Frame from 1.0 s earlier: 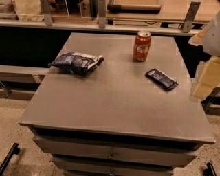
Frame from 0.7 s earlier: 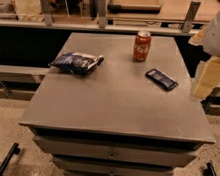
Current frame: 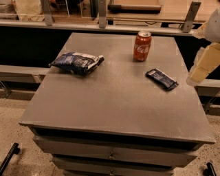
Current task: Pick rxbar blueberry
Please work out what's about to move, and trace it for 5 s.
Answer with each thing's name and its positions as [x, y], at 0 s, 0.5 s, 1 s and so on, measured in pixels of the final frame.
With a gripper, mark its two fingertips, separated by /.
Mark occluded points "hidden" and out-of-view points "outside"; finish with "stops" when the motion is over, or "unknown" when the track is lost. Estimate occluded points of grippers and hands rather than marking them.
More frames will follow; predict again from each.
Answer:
robot gripper: [191, 83]/[194, 34] [185, 80]/[195, 38] [173, 84]/[186, 45] [163, 84]/[179, 50] [153, 79]/[171, 50] [150, 80]/[169, 52] [148, 80]/[166, 55] [157, 84]/[176, 57] [162, 86]/[182, 58] [153, 88]/[172, 63] [146, 91]/[164, 68]

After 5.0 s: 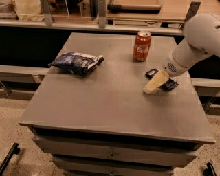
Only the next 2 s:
dark blue rxbar blueberry bar: [162, 79] [161, 81] [161, 83] [164, 82] [172, 79]
robot gripper: [146, 91]/[164, 68] [149, 87]/[161, 72] [151, 84]/[157, 77] [154, 83]/[160, 76] [162, 80]/[168, 74]

